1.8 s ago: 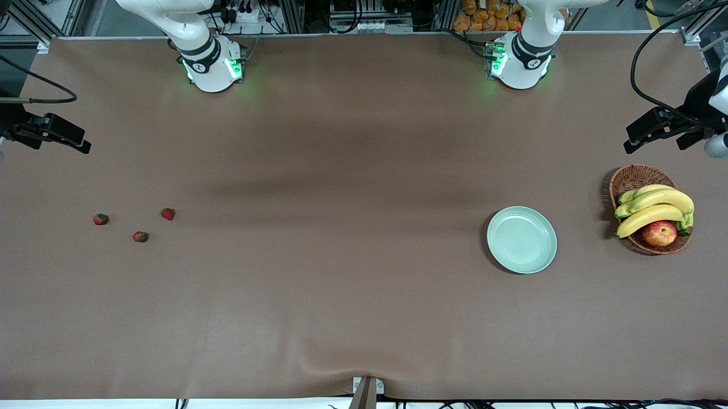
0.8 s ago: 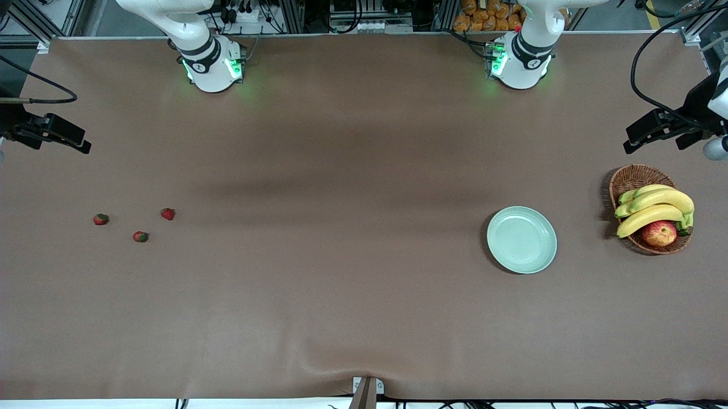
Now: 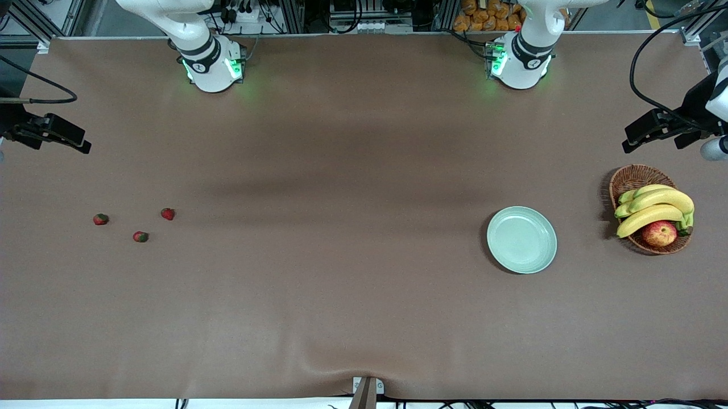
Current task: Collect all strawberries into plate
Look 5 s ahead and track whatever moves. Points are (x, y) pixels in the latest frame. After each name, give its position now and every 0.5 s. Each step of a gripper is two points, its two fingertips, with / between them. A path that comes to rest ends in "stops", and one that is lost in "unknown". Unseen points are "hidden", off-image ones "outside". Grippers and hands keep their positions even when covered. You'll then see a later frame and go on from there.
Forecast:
robot's left gripper: (626, 150)/(674, 145) (626, 149)/(674, 145) (625, 149)/(673, 144) (623, 148)/(671, 143) (619, 148)/(666, 143) (616, 149)/(662, 145) (615, 151)/(661, 147) (607, 154)/(653, 151) (599, 160)/(644, 157) (593, 162)/(637, 159) (590, 164)/(635, 162)
robot's right gripper: (43, 145)/(88, 149) (43, 145)/(88, 149) (43, 145)/(88, 149) (43, 145)/(88, 149) (57, 156)/(100, 160) (99, 185)/(136, 188) (126, 192)/(160, 195) (135, 206)/(165, 204) (149, 207)/(178, 205) (148, 212)/(177, 210) (151, 214)/(178, 212)

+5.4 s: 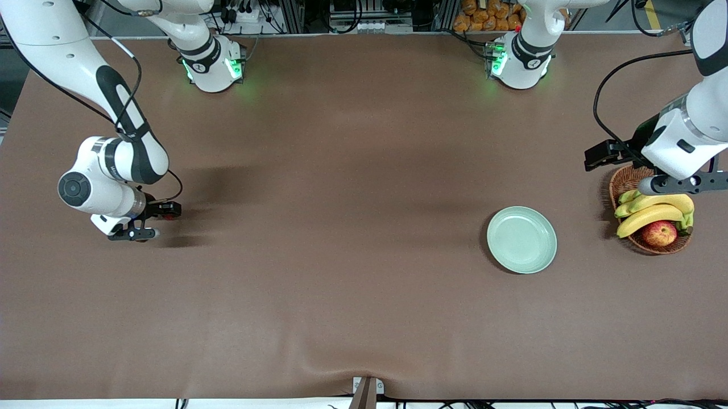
red strawberry: (167, 214) (168, 214) (179, 219) (218, 232) (292, 226) (369, 216) (388, 212) stops
robot's left gripper: (588, 168)/(632, 165) (582, 173)/(626, 170) (582, 186)/(626, 183) (579, 188)/(622, 185) (561, 194)/(603, 189) (555, 193)/(596, 188) (553, 194)/(594, 190) (549, 195)/(590, 191) (516, 211)/(554, 206) (473, 226)/(508, 224) (435, 232)/(469, 233)
robot's right gripper: (156, 213)/(178, 212) (163, 213)/(172, 212) (169, 215)/(178, 214) (210, 234)/(220, 230) (287, 226)/(295, 219) (367, 219)/(374, 211) (383, 215)/(389, 207) (373, 224)/(389, 206) (307, 244)/(333, 223) (193, 235)/(223, 224) (138, 233)/(166, 217)

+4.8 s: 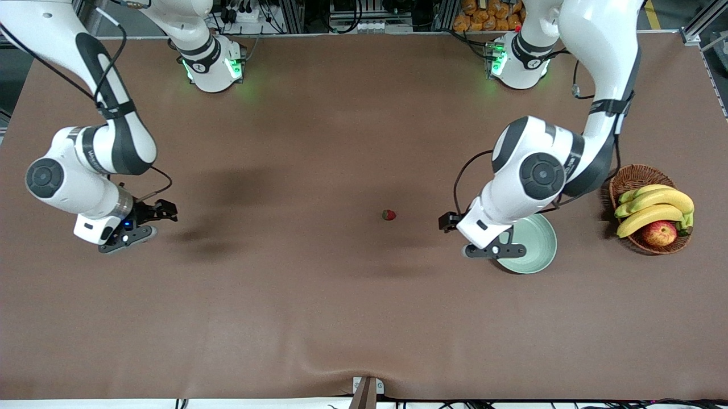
red strawberry: hidden (140, 236) (140, 236) (140, 236) (140, 236) (140, 236) (140, 237) (141, 238) (149, 239) (191, 238) hidden
robot's left gripper: (446, 230)/(481, 230) (403, 231)/(436, 233) (378, 223)/(410, 225) (370, 224)/(399, 224) (373, 220)/(400, 219) (373, 213)/(394, 212) (376, 213)/(392, 213) (379, 214)/(391, 213) (396, 217)/(409, 216) (453, 228)/(467, 226) (509, 234)/(522, 232)
robot's right gripper: (143, 231)/(173, 218) (134, 245)/(157, 223) (128, 251)/(148, 226) (126, 252)/(144, 225) (127, 250)/(144, 224) (132, 248)/(148, 223) (133, 248)/(148, 224) (138, 243)/(143, 234) (144, 246)/(147, 236) (187, 242)/(189, 232) (271, 238)/(272, 227)

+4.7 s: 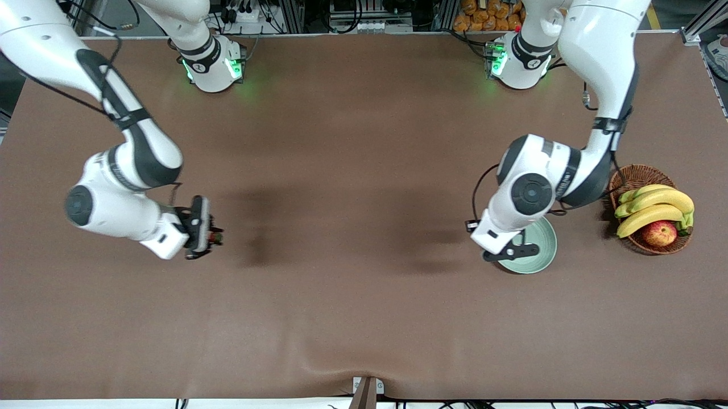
red strawberry: (215, 237) hidden hidden hidden hidden (402, 226) (402, 226) hidden hidden hidden hidden
robot's left gripper: (479, 231)/(492, 229) (523, 238)/(536, 236) (517, 241)/(530, 240) (507, 242)/(531, 240) (502, 241)/(533, 239) (469, 239)/(501, 237) (428, 235)/(460, 235) (405, 230)/(435, 232) (390, 230)/(420, 232) (388, 229)/(414, 231) (389, 230)/(412, 231)
robot's right gripper: (218, 243)/(219, 232) (302, 235)/(303, 224) (370, 223)/(373, 213) (398, 231)/(402, 222) (400, 235)/(406, 221) (367, 257)/(384, 231) (241, 263)/(269, 243) (136, 217)/(166, 203) (82, 195)/(110, 184) (79, 210)/(107, 200) (80, 224)/(108, 212)

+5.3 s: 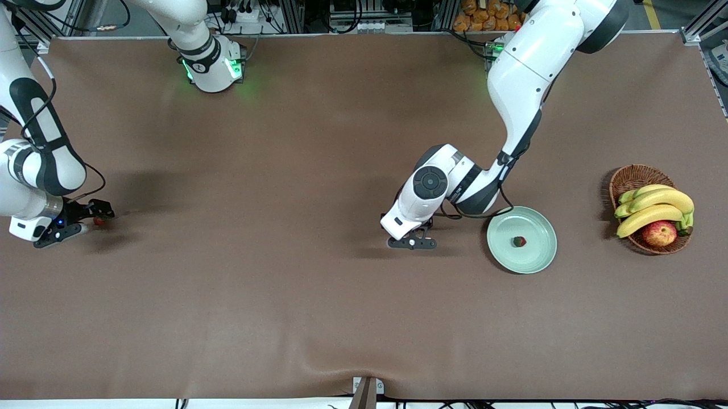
red strawberry: (100, 219) (100, 219) (100, 220) (109, 230) (149, 235) (215, 238) (281, 240) (348, 234) (380, 225) (392, 225) hidden
robot's left gripper: (390, 229)/(410, 230) (395, 230)/(406, 230) (408, 233)/(419, 233) (458, 244)/(470, 242) (503, 247)/(514, 244) (504, 242)/(515, 239) (494, 244)/(520, 238) (495, 248)/(525, 241) (471, 245)/(502, 241) (462, 242)/(494, 238) (449, 238)/(481, 235)
robot's right gripper: (83, 225)/(111, 214) (91, 224)/(109, 216) (95, 222)/(105, 217) (96, 232)/(106, 224) (143, 242)/(152, 231) (224, 239)/(232, 227) (279, 250)/(285, 238) (346, 241)/(352, 230) (381, 233)/(387, 223) (391, 229)/(397, 219) (384, 238)/(397, 215)

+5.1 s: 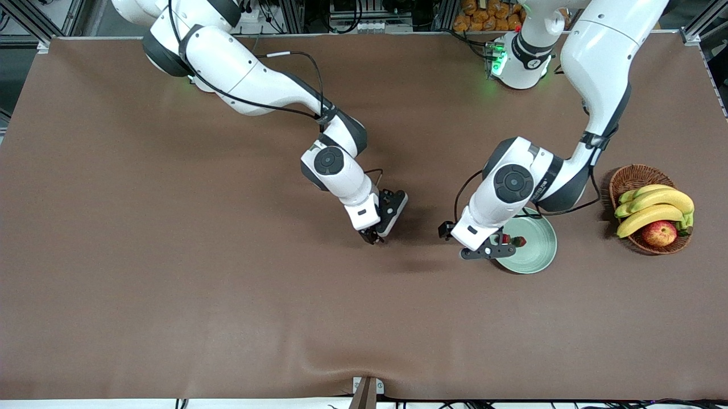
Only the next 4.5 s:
robot's left gripper: (448, 238)/(479, 235) (426, 236)/(458, 233) (401, 236)/(432, 233) (378, 234)/(409, 234) (372, 237)/(400, 238) (368, 232)/(392, 234) (374, 234)/(388, 234) (378, 238)/(390, 239) (408, 248)/(420, 247) (464, 254)/(477, 252)
robot's right gripper: (382, 240)/(397, 215) (349, 263)/(369, 237) (281, 261)/(307, 236) (169, 211)/(205, 193) (84, 174)/(124, 163) (52, 143)/(93, 137) (44, 135)/(87, 131) (28, 132)/(74, 129) (21, 131)/(68, 129) (14, 126)/(60, 131)

